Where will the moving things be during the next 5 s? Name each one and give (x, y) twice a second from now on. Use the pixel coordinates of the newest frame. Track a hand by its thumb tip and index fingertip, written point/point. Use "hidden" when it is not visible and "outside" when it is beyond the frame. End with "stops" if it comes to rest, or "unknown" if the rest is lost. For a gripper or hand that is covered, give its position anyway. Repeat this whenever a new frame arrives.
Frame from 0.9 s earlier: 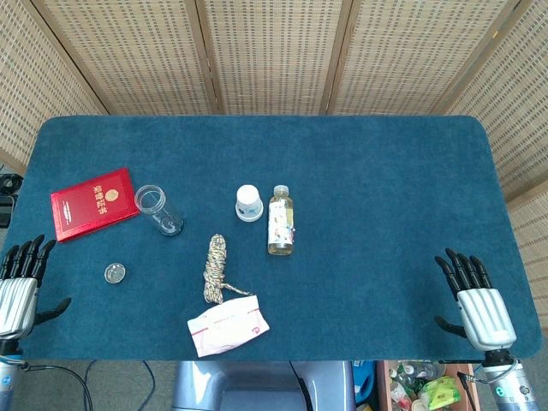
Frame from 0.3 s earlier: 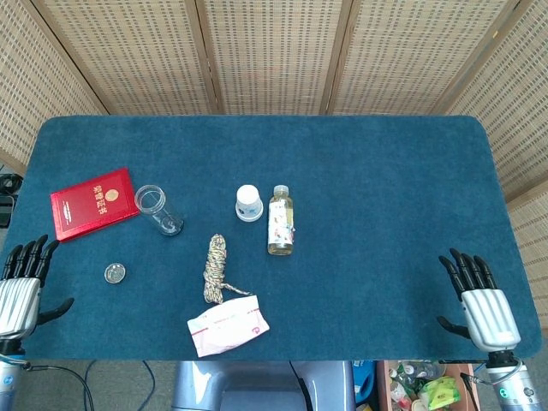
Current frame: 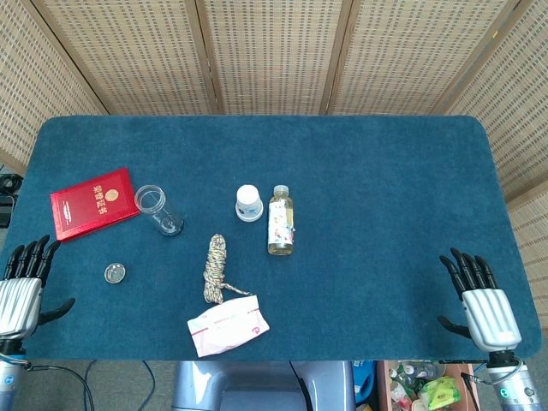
left robot hand: (74, 299)/(60, 241) (78, 300)/(67, 241) (78, 293)/(84, 242) (84, 290)/(92, 251) (96, 281)/(104, 256) (105, 277)/(112, 260) (109, 277)/(114, 262) (111, 276)/(114, 264) stops

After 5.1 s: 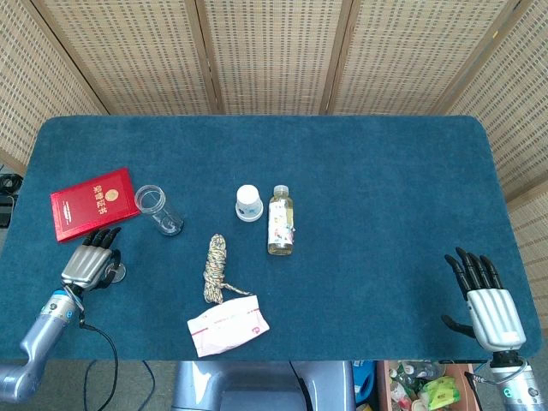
small round metal tea strainer: (116, 272) (116, 270) (112, 263) (113, 246) (120, 217) (140, 193) (153, 190) (150, 195) stops
left robot hand: (114, 272)/(116, 268) (113, 270)/(114, 266) (109, 262)/(110, 259) (110, 246)/(112, 242) (117, 216)/(119, 212) (135, 191)/(138, 188) (149, 187)/(152, 184) (146, 191)/(149, 188) (146, 194)/(148, 191) (145, 193)/(155, 175) (145, 191)/(158, 153)

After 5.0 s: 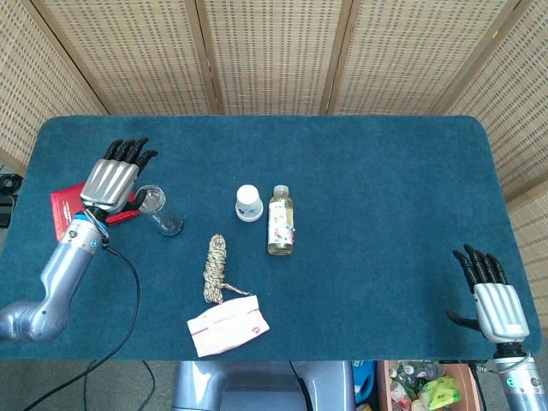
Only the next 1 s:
left robot hand: (145, 191)/(158, 153) (127, 219)/(132, 168) (94, 291)/(92, 231)

